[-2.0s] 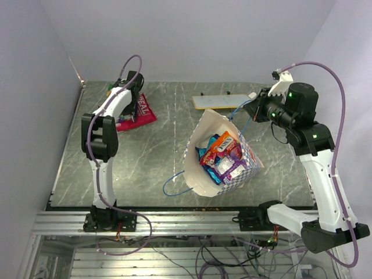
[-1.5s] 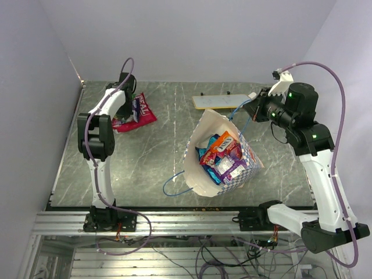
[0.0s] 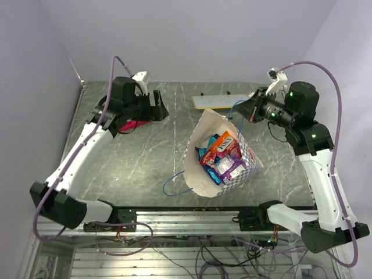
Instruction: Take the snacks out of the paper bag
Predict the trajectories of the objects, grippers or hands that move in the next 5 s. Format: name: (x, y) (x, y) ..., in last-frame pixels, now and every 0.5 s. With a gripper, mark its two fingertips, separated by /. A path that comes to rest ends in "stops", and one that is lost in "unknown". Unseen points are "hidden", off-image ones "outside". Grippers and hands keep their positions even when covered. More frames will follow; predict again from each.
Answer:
large purple snack packet: (229, 166) (222, 168) (218, 169) (223, 169) (227, 169) (225, 169) (222, 169) (221, 169) (214, 168) (205, 161) (187, 138)
blue snack packet: (214, 159) (211, 161) (210, 161) (213, 159) (215, 158) (216, 158) (217, 157) (218, 157) (221, 160) (222, 165) (218, 163)
orange Fox's candy packet: (227, 146) (221, 151) (219, 153) (223, 150) (227, 148) (229, 147) (232, 145) (233, 145) (233, 147) (232, 148) (230, 149)
robot's left gripper: (150, 114)/(167, 114) (152, 134)/(167, 135) (164, 146)/(175, 153) (201, 166)/(211, 178) (213, 167)/(220, 175) (222, 157)/(236, 169) (218, 152)/(232, 163) (226, 161)/(229, 163) (219, 161)/(219, 161) (209, 148)/(209, 148) (193, 124)/(193, 124)
robot's right gripper: (234, 107)/(234, 107) (186, 147)/(186, 147) (203, 135)/(203, 135) (219, 132)/(219, 132) (224, 132)/(224, 132) (227, 130)/(228, 130) (232, 131)/(232, 131) (231, 131)/(231, 131) (235, 125)/(235, 125) (236, 122)/(236, 122) (231, 124)/(231, 124)

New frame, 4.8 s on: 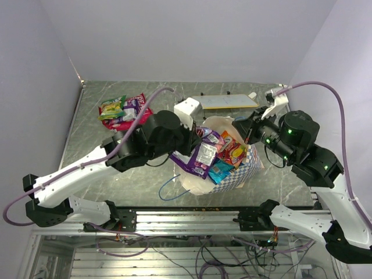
blue checkered paper bag: (220, 157) (220, 156) (220, 154) (222, 152) (223, 151) (224, 150) (224, 150) (223, 151) (223, 151) (226, 152) (239, 152)
large purple snack packet: (198, 153) (169, 115) (127, 107) (123, 104) (126, 107) (128, 109) (128, 105) stops
blue snack packet: (219, 164) (216, 162) (216, 162) (216, 161) (216, 160) (216, 160) (216, 160) (217, 161) (217, 161) (217, 161) (229, 164)
small red snack packet: hidden (206, 159) (207, 159) (207, 158) (208, 157) (208, 157) (208, 157) (208, 157) (208, 158) (208, 158) (226, 156)
robot's left gripper: (201, 139)/(201, 139) (166, 105)/(166, 105) (120, 96)/(120, 96) (119, 86)/(119, 86) (126, 98)/(126, 98) (122, 98)/(132, 99) (118, 91)/(136, 89) (155, 119)/(171, 115) (165, 162)/(178, 160) (185, 189)/(193, 190) (229, 174)/(229, 174)
robot's right gripper: (234, 121)/(234, 121) (230, 128)/(230, 128) (231, 127)/(231, 127) (234, 126)/(235, 126) (236, 121)/(236, 121) (233, 119)/(234, 119) (237, 120)/(237, 119) (227, 115)/(228, 115) (227, 114)/(228, 114) (241, 107)/(241, 107) (254, 96)/(254, 96)

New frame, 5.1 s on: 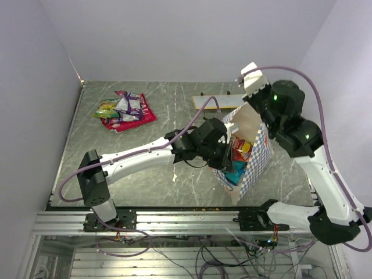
blue checkered paper bag: (244, 152) (236, 151) (234, 156) (234, 158) (234, 158) (233, 158) (228, 159) (228, 156) (230, 155) (229, 155) (227, 154)
blue snack packet: (234, 165) (230, 155) (226, 157) (230, 159) (231, 159) (229, 159) (221, 156) (223, 156) (225, 155) (224, 155) (221, 155)
orange Fox's candy packet: (240, 149) (236, 140) (233, 142) (234, 142) (235, 142) (234, 141) stops
small red snack packet: (234, 156) (229, 154) (226, 155) (227, 157) (228, 156) (228, 157) (221, 159) (222, 157) (223, 155) hidden (222, 159)
robot's left gripper: (233, 172)/(233, 172) (211, 177)/(211, 177) (195, 176)/(206, 179) (217, 175)/(222, 177) (213, 172)/(217, 173) (208, 159)/(213, 159) (191, 142)/(202, 143) (209, 166)/(211, 166) (208, 159)/(211, 159) (200, 151)/(211, 150) (203, 149)/(213, 149)
robot's right gripper: (258, 87)/(258, 87) (238, 103)/(238, 103) (224, 123)/(224, 123) (232, 117)/(232, 117) (233, 116)/(233, 116) (231, 113)/(231, 113) (217, 112)/(217, 112) (217, 105)/(217, 105) (221, 104)/(221, 104) stops

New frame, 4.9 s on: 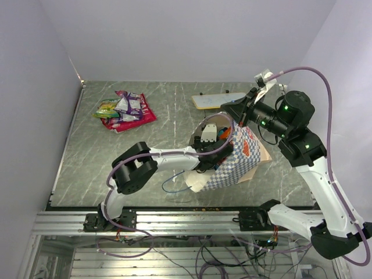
blue checkered paper bag: (227, 154) (228, 154) (227, 155) (228, 148) (226, 150) (226, 150) (226, 148) stops
blue snack packet: (222, 155) (219, 157) (211, 156) (216, 150) (210, 110) (169, 95) (138, 92) (160, 108) (151, 136) (141, 145) (139, 145)
orange Fox's candy packet: (231, 141) (231, 141) (229, 150) (232, 148) (228, 152) stops
small red snack packet: (222, 159) (221, 159) (219, 170) (228, 157) (221, 167) stops
robot's left gripper: (200, 149)/(212, 149) (211, 148)/(211, 148) (215, 139)/(215, 139) (220, 133)/(220, 133) (212, 92)/(212, 92) (160, 66)/(160, 66) (131, 72)/(131, 72) (155, 93)/(155, 93) (137, 134)/(137, 134) (120, 143)/(125, 140) (137, 142)/(152, 133)
robot's right gripper: (221, 105)/(221, 105) (224, 103)/(224, 103) (235, 97)/(235, 97) (243, 95)/(243, 94) (249, 99)/(249, 99) (250, 98)/(250, 98) (248, 95)/(248, 95) (242, 90)/(242, 90) (240, 89)/(240, 88) (243, 89)/(243, 89) (244, 90)/(245, 90)

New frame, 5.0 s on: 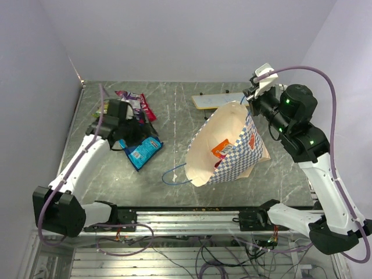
blue checkered paper bag: (226, 146) (227, 149) (227, 151) (226, 151) (229, 149) (247, 139) (230, 159) (232, 158) (231, 156) (231, 160) (231, 160)
orange Fox's candy packet: (227, 152) (227, 152) (227, 153) (225, 154) (226, 153) (248, 137) (228, 163) (229, 161) stops
small red snack packet: (220, 166) (220, 166) (221, 168) (220, 169) (221, 168) (253, 153) (222, 180) (222, 180) (223, 180) (224, 185) (225, 184)
robot's left gripper: (142, 143)/(158, 135) (170, 170)/(185, 168) (179, 177)/(193, 175) (174, 181)/(188, 181) (194, 181)/(194, 181) (222, 179)/(222, 179) (186, 188)/(195, 192) (199, 170)/(208, 175) (217, 182)/(219, 184) (216, 173)/(224, 178) (219, 165)/(231, 172)
robot's right gripper: (244, 90)/(244, 90) (246, 96)/(246, 96) (246, 97)/(247, 97) (241, 97)/(241, 97) (244, 90)/(244, 90) (240, 85)/(240, 85) (215, 128)/(215, 128) (221, 120)/(221, 120) (223, 118)/(223, 118) (229, 120)/(229, 120) (224, 121)/(224, 121)

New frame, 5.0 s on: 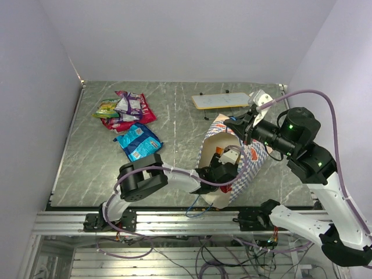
blue checkered paper bag: (231, 160) (232, 160) (232, 160) (231, 159) (231, 159) (231, 158) (231, 158) (231, 156) (228, 151) stops
small red snack packet: (226, 184) (224, 179) (220, 176) (221, 171) (221, 177) (223, 172) (225, 170) (225, 165) (212, 174) stops
robot's left gripper: (219, 164)/(231, 171) (225, 164)/(226, 164) (222, 160)/(222, 160) (224, 154)/(224, 154) (218, 163)/(225, 166) (221, 161)/(232, 165) (225, 157)/(226, 157) (227, 150)/(227, 151) (222, 154)/(233, 157) (215, 155)/(232, 161) (224, 154)/(225, 155)

